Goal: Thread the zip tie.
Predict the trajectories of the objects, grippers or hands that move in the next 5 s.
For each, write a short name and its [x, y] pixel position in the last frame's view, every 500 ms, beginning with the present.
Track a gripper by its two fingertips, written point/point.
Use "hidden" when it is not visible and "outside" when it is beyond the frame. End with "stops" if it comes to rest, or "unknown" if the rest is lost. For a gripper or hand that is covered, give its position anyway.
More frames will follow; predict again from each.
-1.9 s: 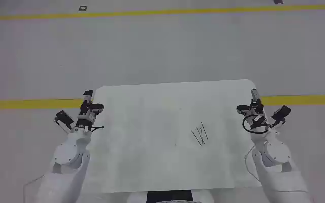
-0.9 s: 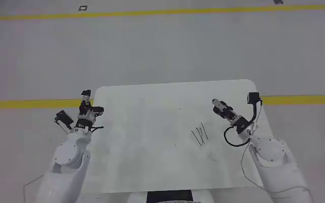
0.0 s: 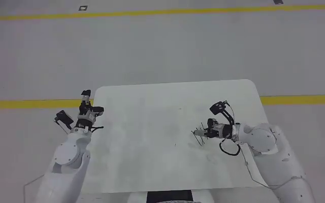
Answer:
right gripper: [193, 132]/[208, 122] [192, 137]/[206, 125] [192, 141]/[204, 128] [191, 143]/[203, 129] [192, 140]/[202, 129] [193, 138]/[201, 129] [195, 136]/[201, 129] [197, 134]/[200, 129] stops

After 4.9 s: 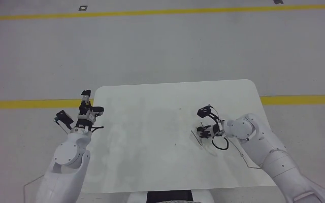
black zip tie: [199, 135] [197, 131] [195, 127] [193, 123] [192, 119] [191, 115] [190, 112] [189, 109] [189, 109] [189, 110] [188, 112]
left gripper: [87, 91]/[102, 109] [93, 92]/[107, 111] [100, 93]/[113, 112] [106, 94]/[119, 114] [129, 98]/[140, 121] [146, 102]/[157, 126] [156, 103]/[168, 128] [165, 105]/[179, 130] [167, 106]/[181, 130] [169, 109]/[181, 129] [171, 110]/[183, 129]
right gripper: [197, 133]/[198, 129] [195, 129]/[196, 126] [194, 125]/[195, 123] [192, 120]/[194, 119] [192, 116]/[194, 115] [192, 112]/[193, 112] [191, 109]/[192, 110] [191, 106]/[191, 108] [191, 106]/[191, 108] [191, 106]/[191, 109] [190, 108]/[189, 111]

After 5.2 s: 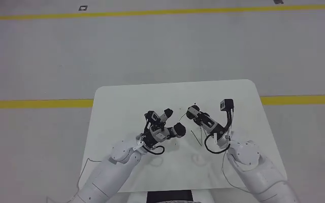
black zip tie: [186, 113] [183, 115] [182, 116] [181, 116] [180, 117] [179, 122] [178, 128] [175, 127] [173, 128] [171, 129] [170, 129]
left gripper: [171, 110]/[184, 128] [177, 114]/[182, 123] [177, 115]/[180, 122] [176, 115]/[179, 121] [176, 116]/[178, 121] [174, 120]/[176, 125] [173, 124]/[175, 129] [171, 124]/[173, 129] [170, 126]/[171, 129] [168, 127]/[169, 130] [167, 129]/[168, 131]
right gripper: [189, 109]/[188, 112] [186, 111]/[185, 114] [184, 112]/[183, 115] [183, 113]/[183, 115] [183, 114]/[182, 116] [192, 116]/[189, 121] [201, 119]/[195, 126] [201, 117]/[197, 125] [199, 117]/[198, 124] [192, 121]/[198, 121] [186, 126]/[198, 118]

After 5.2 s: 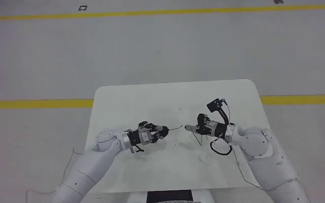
right gripper: [185, 127]/[198, 118] [179, 130]/[194, 117] [179, 130]/[192, 118] [180, 129]/[190, 119] [179, 127]/[185, 121] [179, 127]/[184, 122] [179, 127]/[183, 122] [179, 127]/[183, 122] [179, 127]/[183, 122] [180, 124]/[183, 121] [179, 125]/[186, 118]

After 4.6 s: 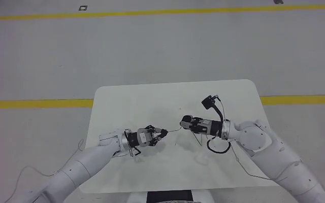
black zip tie: [170, 131] [170, 130] [169, 136] [168, 140] [168, 138] [168, 136] [168, 136] [168, 136] [168, 136] [168, 136] [171, 132]
left gripper: [167, 131]/[168, 133] [167, 130]/[167, 131] [166, 136]/[167, 137] [166, 140]/[166, 141] [166, 138]/[166, 139] [166, 136]/[166, 138] [166, 136]/[166, 138] [166, 136]/[166, 138] [166, 136]/[166, 138] [166, 135]/[167, 139] [158, 120]/[168, 147]
right gripper: [180, 123]/[183, 120] [179, 126]/[187, 117] [178, 127]/[185, 120] [177, 128]/[182, 123] [176, 131]/[180, 125] [175, 133]/[178, 128] [175, 132]/[177, 129] [175, 132]/[177, 130] [176, 132]/[177, 131] [176, 132]/[177, 131] [179, 129]/[180, 129]

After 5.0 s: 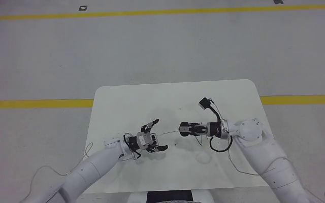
black zip tie: [171, 132] [174, 129] [179, 123] [179, 124] [179, 124] [179, 125] [179, 127] stops
left gripper: [158, 120]/[168, 147] [162, 115]/[170, 143] [167, 116]/[172, 140] [169, 119]/[173, 140] [172, 123]/[173, 140] [177, 128]/[173, 140] stops
right gripper: [179, 129]/[180, 129] [182, 126]/[183, 128] [187, 121]/[187, 123] [187, 122]/[188, 124] [187, 122]/[188, 125] [188, 123]/[189, 126] [187, 125]/[188, 128] stops

